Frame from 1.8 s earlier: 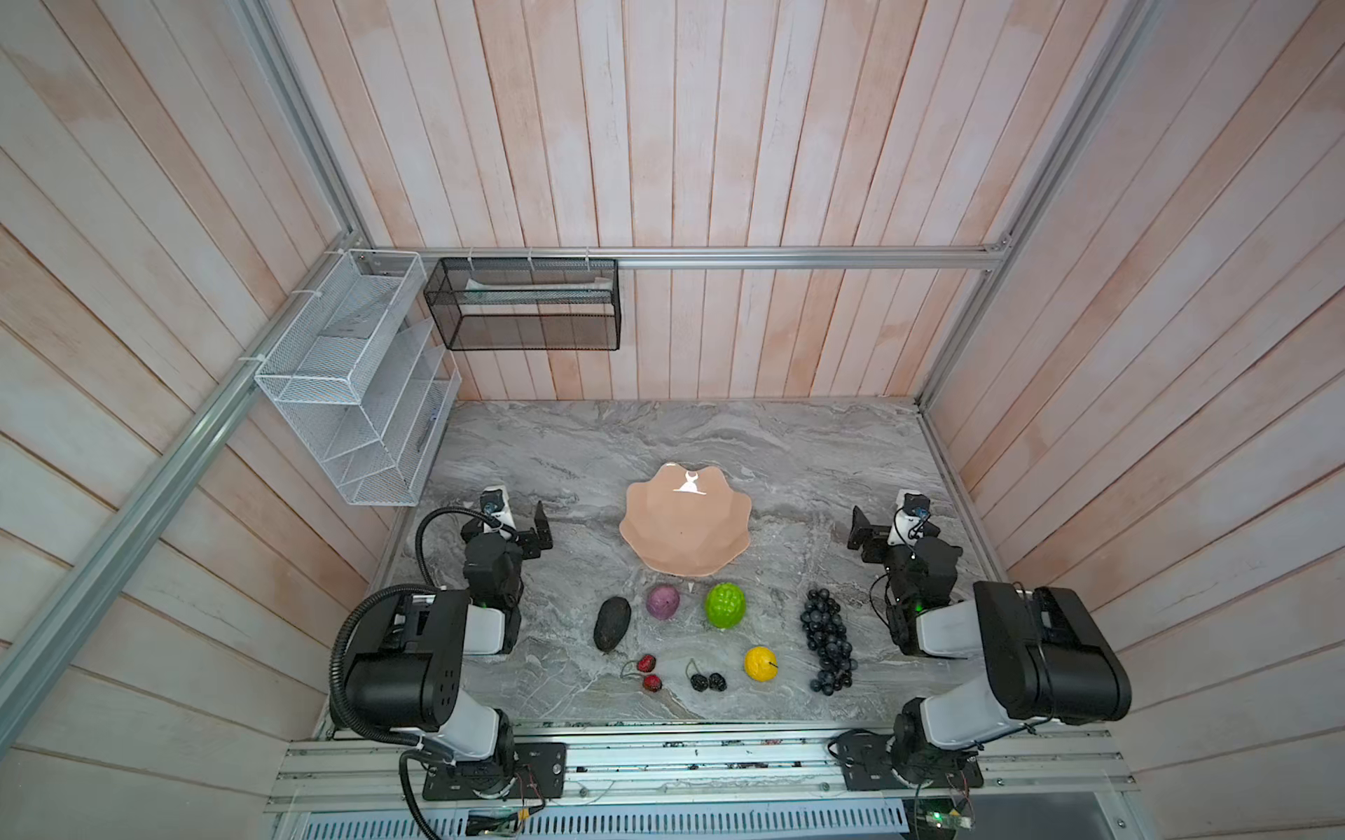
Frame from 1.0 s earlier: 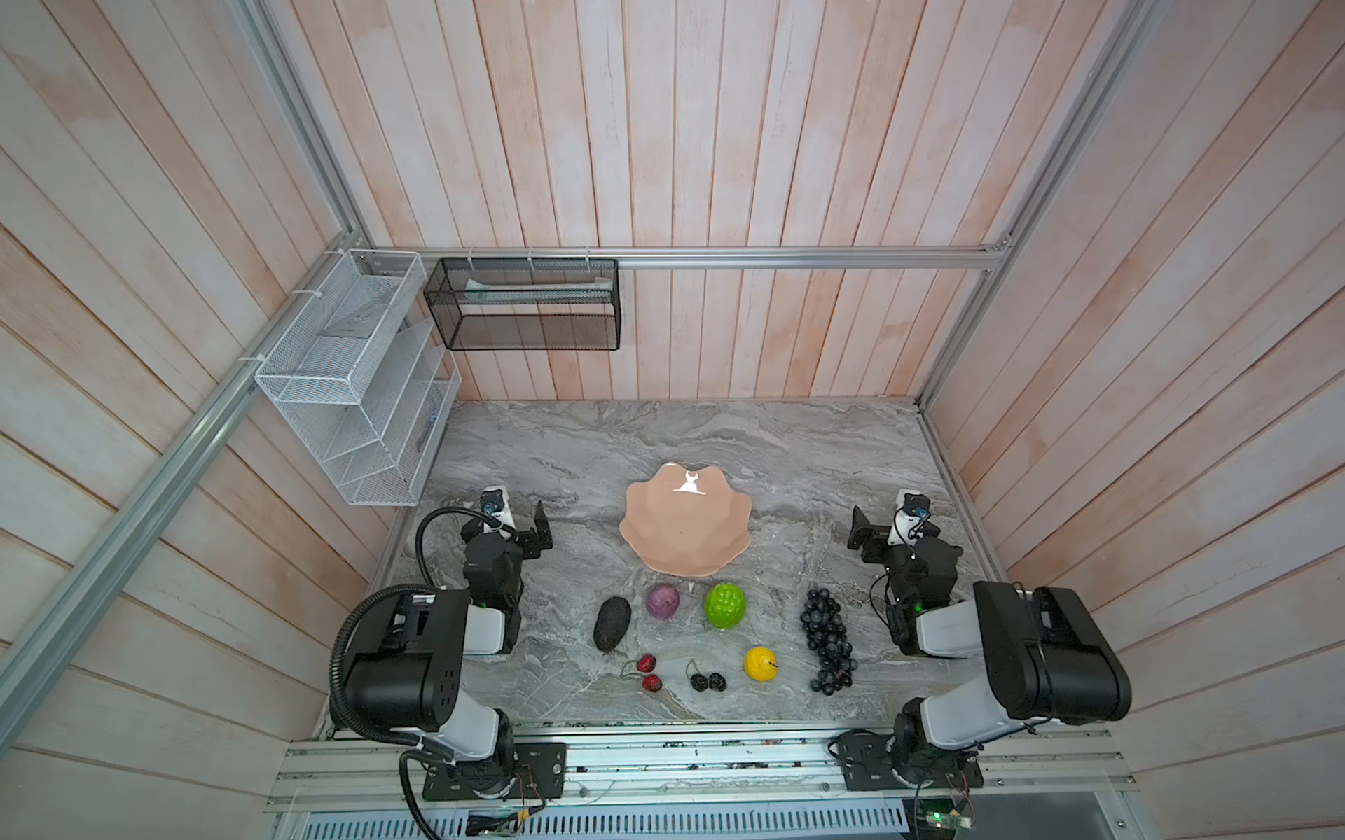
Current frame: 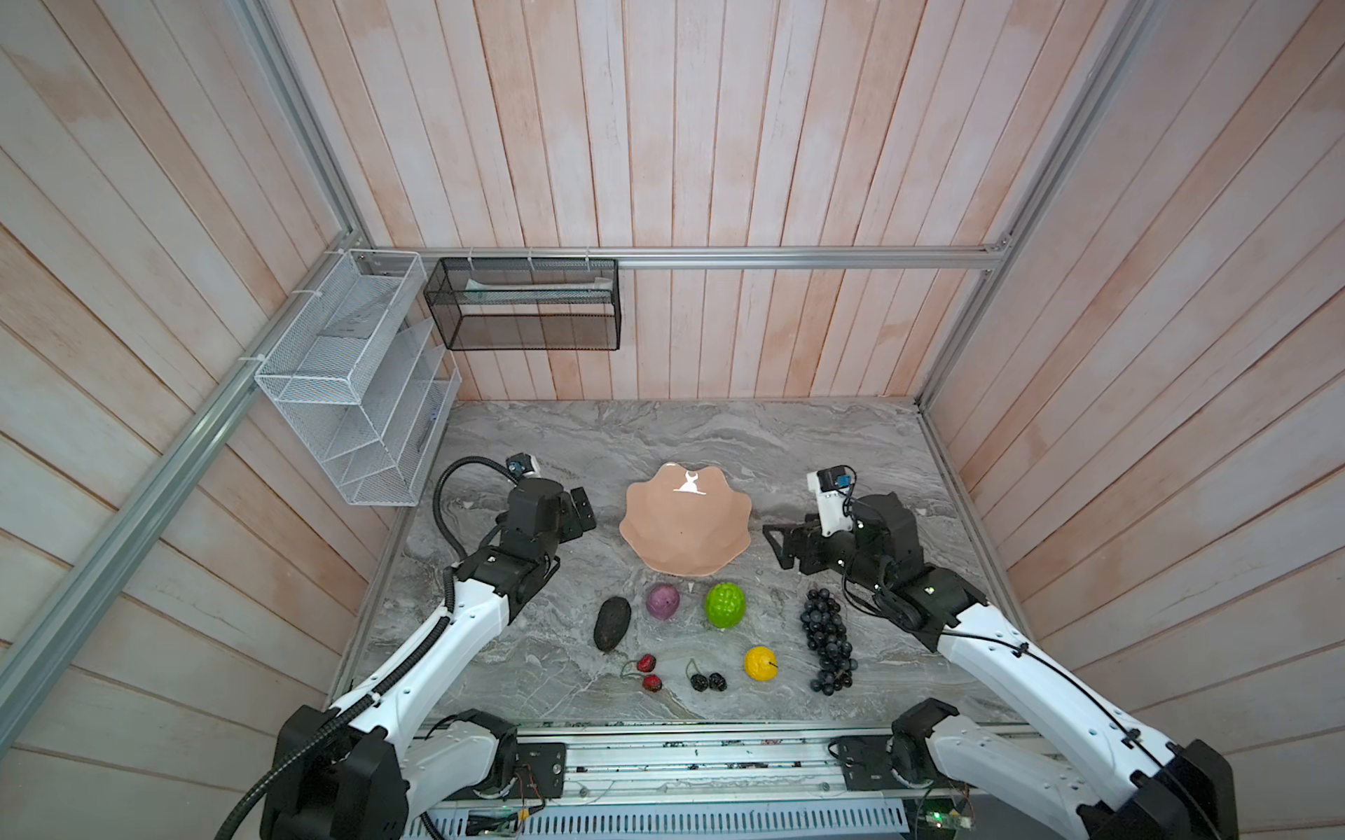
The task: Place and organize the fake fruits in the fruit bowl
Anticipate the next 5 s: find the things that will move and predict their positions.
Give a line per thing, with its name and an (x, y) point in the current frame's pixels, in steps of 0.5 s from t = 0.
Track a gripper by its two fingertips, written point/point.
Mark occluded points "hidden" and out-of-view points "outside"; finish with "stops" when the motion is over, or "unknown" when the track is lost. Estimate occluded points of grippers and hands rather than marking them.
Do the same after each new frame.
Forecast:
bumpy green fruit: (725, 605) (725, 605) (725, 605) (729, 598) (729, 564) (701, 504) stops
robot's left gripper: (530, 512)/(581, 494) (543, 540)/(592, 521) (542, 548)/(592, 529) (542, 548)/(591, 529) (541, 549)/(591, 531) (539, 552)/(588, 531) (539, 552)/(588, 531) (538, 557)/(586, 536) (576, 547)/(620, 536) (643, 578)/(687, 585) (644, 593)/(684, 602)
robot's right gripper: (766, 528)/(806, 519) (722, 608)/(761, 591) (710, 612)/(747, 594) (708, 608)/(737, 593) (716, 575)/(747, 560) (680, 506)/(708, 494) (675, 515)/(701, 503) (669, 514)/(701, 498) (671, 482)/(708, 461) (723, 532)/(761, 514) (732, 525)/(771, 510)

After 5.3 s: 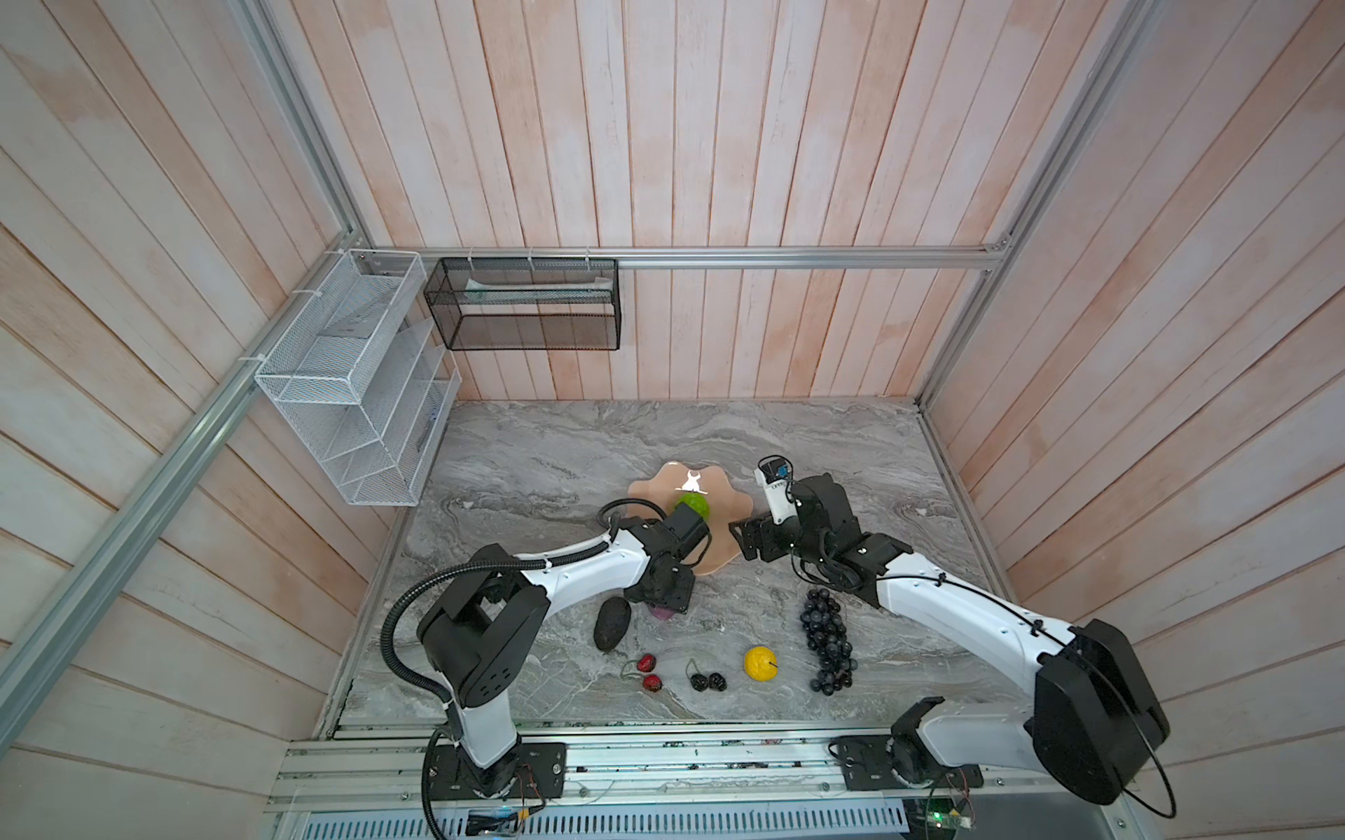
round purple fruit: (662, 601) (660, 601) (661, 550) (661, 514) stops
robot's left gripper: (651, 596)/(682, 603) (656, 599)/(678, 604) (656, 550)/(678, 552) (652, 508)/(673, 508) (654, 502)/(679, 502) (655, 505)/(683, 504) (651, 500)/(686, 499) (631, 511)/(669, 508) (619, 511)/(657, 505) (623, 517)/(660, 511) (613, 527)/(650, 520)
robot's right gripper: (731, 526)/(770, 511) (730, 527)/(768, 513) (730, 506)/(768, 492) (730, 501)/(768, 487) (741, 511)/(780, 496) (741, 511)/(780, 496) (747, 517)/(787, 503) (738, 613)/(778, 597) (739, 667)/(775, 654) (739, 668)/(767, 656) (739, 644)/(761, 635)

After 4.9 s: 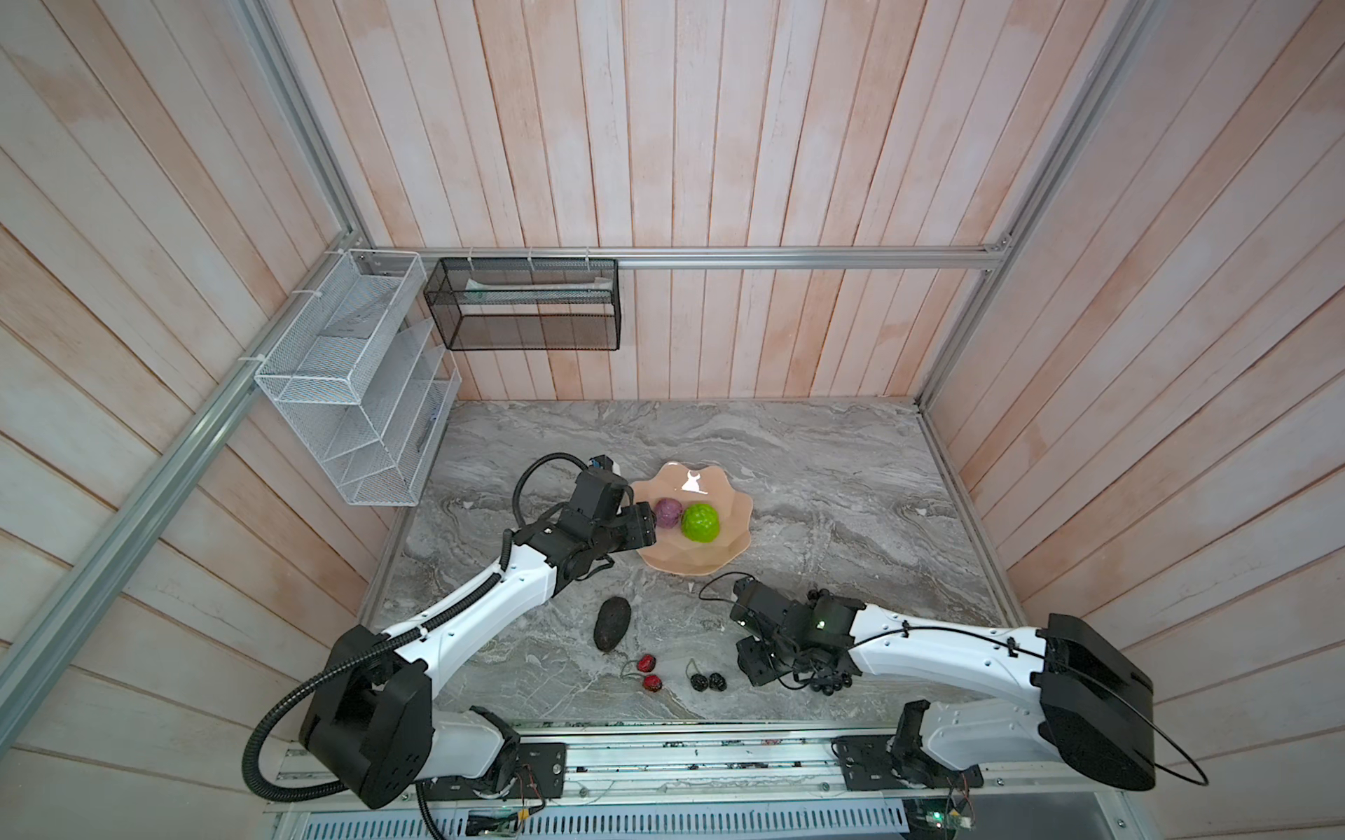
dark avocado: (612, 624) (612, 624) (612, 624) (612, 624) (612, 624) (612, 624) (613, 624) (622, 593) (648, 534) (658, 519) (659, 525)
robot's left gripper: (618, 525)/(655, 518) (593, 542)/(630, 532) (585, 550)/(622, 539) (576, 566)/(617, 554) (581, 594)/(623, 583) (590, 623)/(636, 619) (600, 625)/(627, 624) (606, 607)/(632, 604) (649, 525)/(673, 518) stops
robot's right gripper: (742, 662)/(764, 652) (727, 551)/(748, 545) (698, 546)/(717, 539) (684, 543)/(704, 535) (678, 544)/(707, 532) (681, 519)/(714, 502) (692, 537)/(725, 520) (700, 537)/(733, 521) (717, 527)/(751, 514) (730, 529)/(764, 517) (732, 527)/(766, 516)

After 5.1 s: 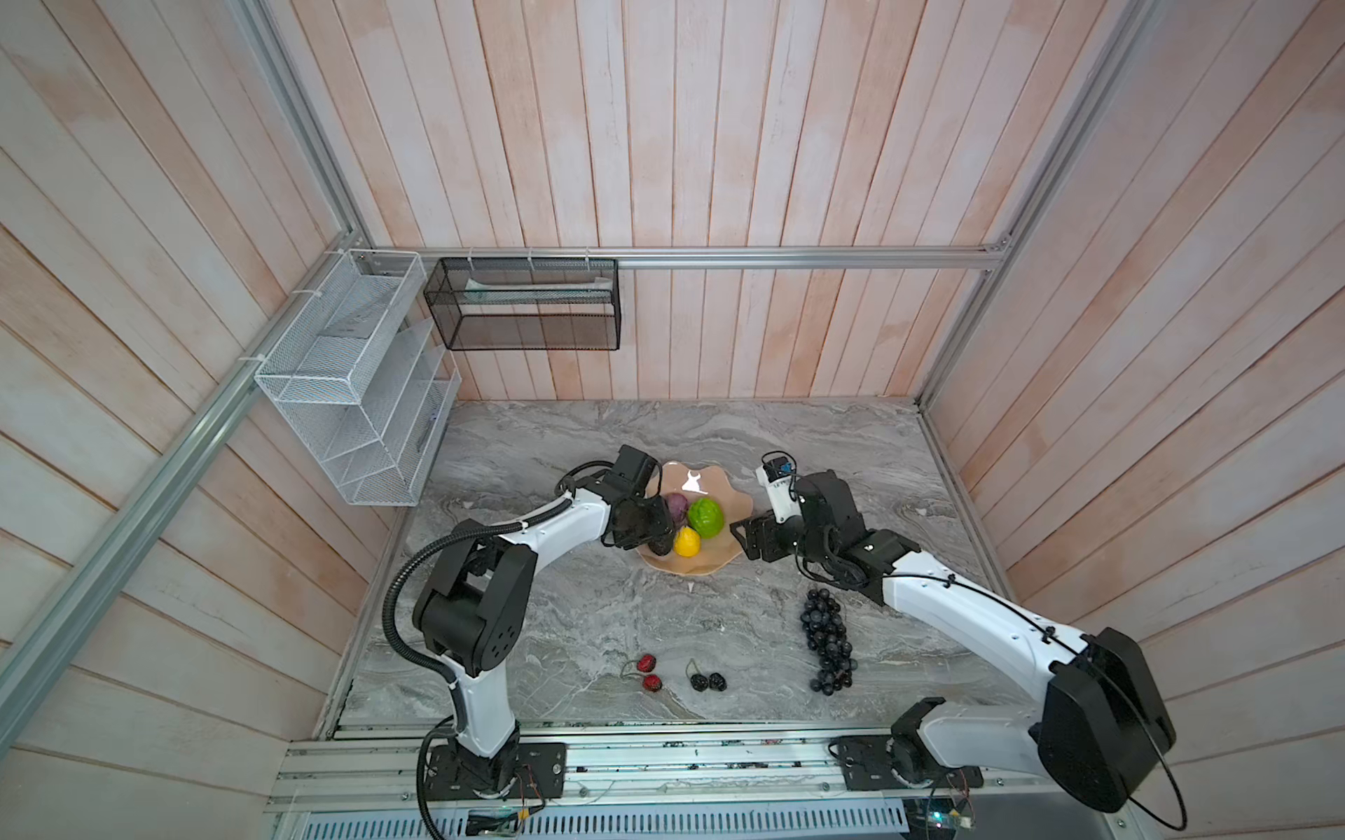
bunch of dark grapes: (828, 640) (828, 640) (828, 640) (828, 640) (828, 640) (828, 640) (827, 640) (826, 640) (828, 635) (832, 624) (832, 598)
robot's left gripper: (650, 536)/(674, 527) (644, 528)/(678, 516) (626, 523)/(662, 515) (622, 527)/(658, 521) stops
robot's right gripper: (732, 527)/(766, 515) (739, 531)/(774, 521) (802, 551)/(830, 555) (837, 576)/(863, 593) (823, 582)/(835, 591) (820, 578)/(827, 584) (830, 589)/(839, 597) (826, 591)/(828, 593) (830, 578)/(831, 579) (842, 557)/(843, 557) (847, 494)/(847, 494)

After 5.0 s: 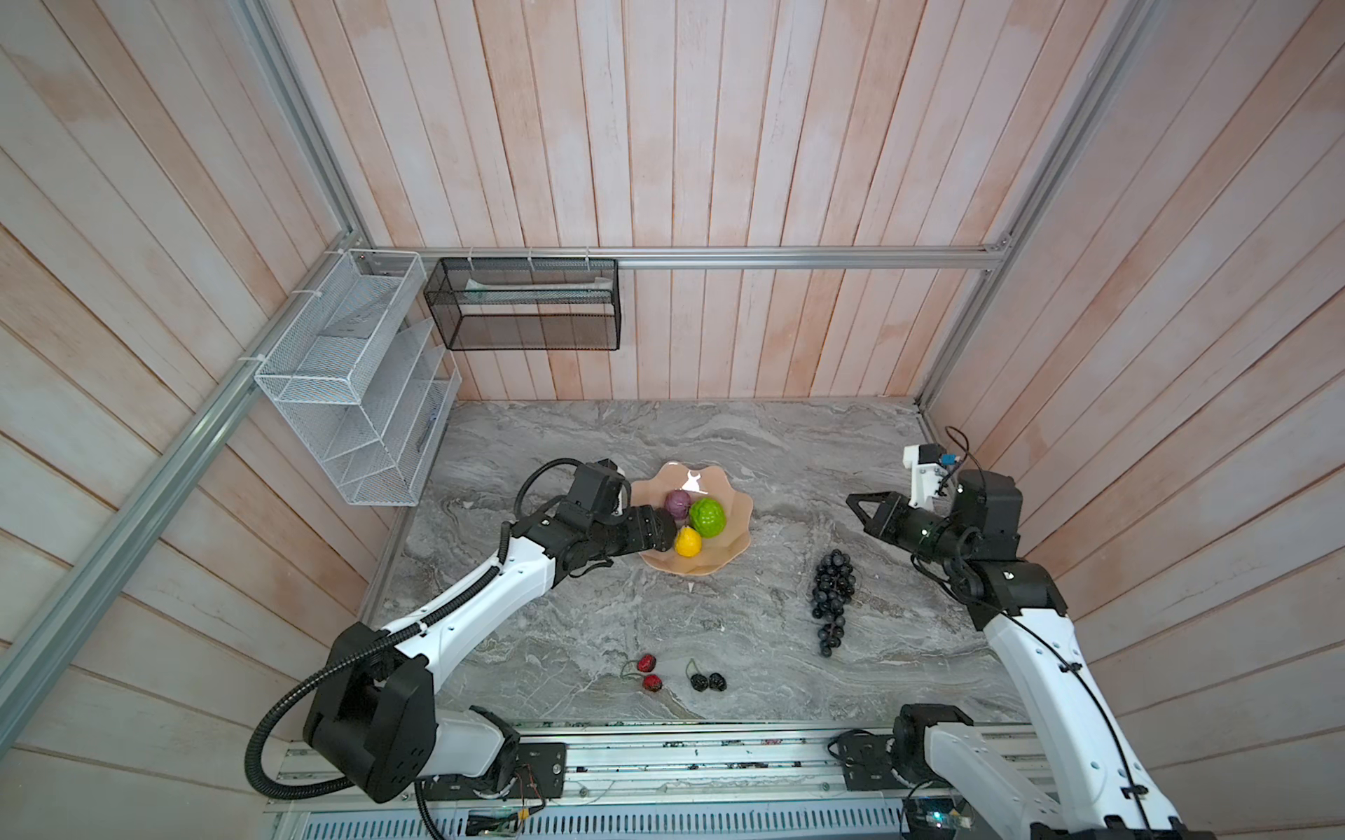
robot's right gripper: (849, 498)/(850, 498) (841, 518)/(858, 528) (873, 554)/(893, 577) (855, 560)/(867, 578) (851, 561)/(856, 570) (851, 561)/(852, 563) (855, 556)/(856, 556) (867, 532)/(867, 532) (856, 558)/(869, 574) (852, 565)/(855, 570) (853, 563)/(853, 563)

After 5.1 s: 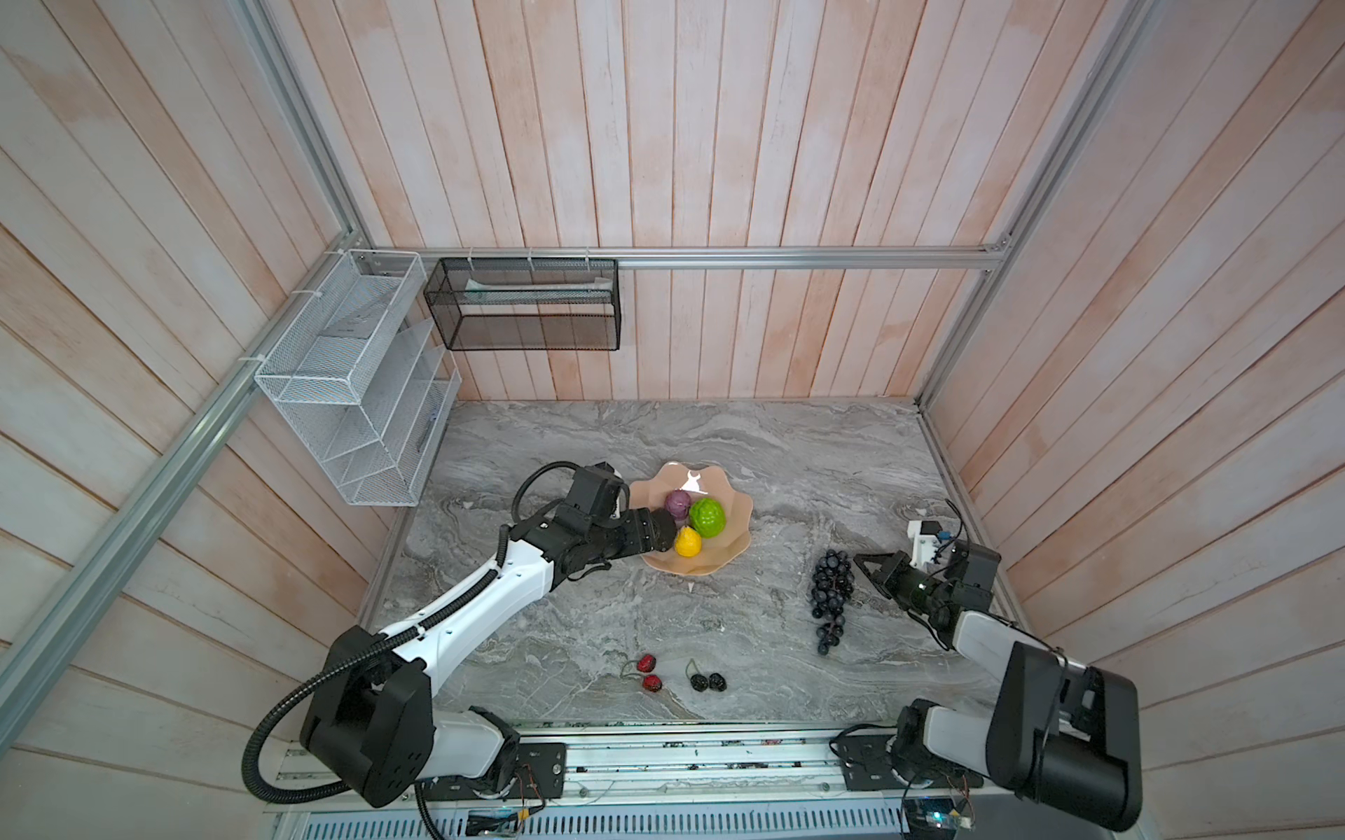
bunch of dark grapes: (832, 598) (838, 586) (841, 537) (787, 505) (719, 503) (681, 517) (681, 527) (705, 539) (712, 538) (692, 536) (675, 540)
robot's left gripper: (623, 539)/(659, 530) (627, 541)/(663, 533) (627, 541)/(663, 533) (624, 540)/(660, 532) (612, 546)/(649, 537) (603, 543)/(640, 533) (602, 547)/(639, 537) (603, 547)/(639, 537) (604, 549)/(640, 539) (608, 550)/(644, 540) (587, 547)/(622, 534)
robot's right gripper: (856, 558)/(857, 558) (868, 547)/(869, 547) (869, 497)/(869, 497) (807, 445)/(808, 445) (726, 449)/(726, 449) (685, 468)/(686, 468) (672, 494)/(673, 494) (704, 500)/(704, 500) (721, 497)/(721, 498) (696, 494)/(696, 494) (664, 500)/(664, 500)

